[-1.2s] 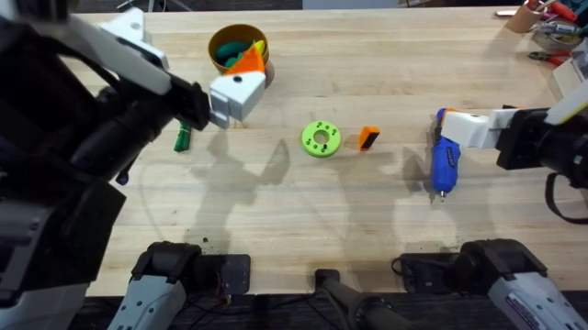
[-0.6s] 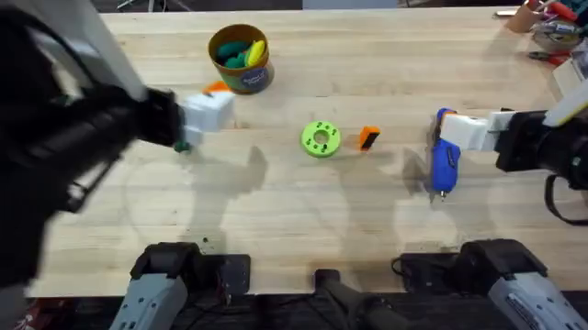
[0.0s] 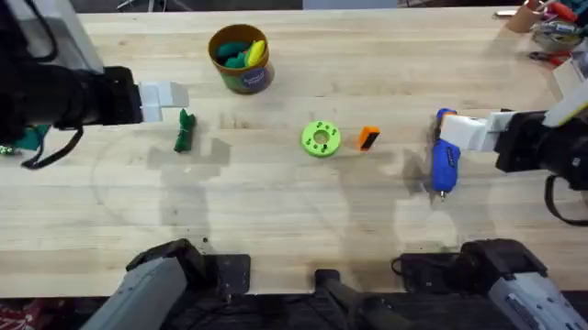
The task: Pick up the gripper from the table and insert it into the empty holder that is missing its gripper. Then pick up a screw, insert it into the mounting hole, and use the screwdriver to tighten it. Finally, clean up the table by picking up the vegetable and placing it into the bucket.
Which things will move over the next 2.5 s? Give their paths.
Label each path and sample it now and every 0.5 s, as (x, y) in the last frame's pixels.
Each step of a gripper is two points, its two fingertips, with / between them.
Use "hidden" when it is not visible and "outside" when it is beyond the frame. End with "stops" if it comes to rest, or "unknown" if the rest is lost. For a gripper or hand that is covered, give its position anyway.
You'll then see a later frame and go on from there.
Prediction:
left gripper: (182, 101)/(116, 105) (196, 114)/(139, 112) (198, 122)/(148, 119) (199, 127)/(153, 125) (203, 133)/(160, 130) (205, 135)/(162, 131)

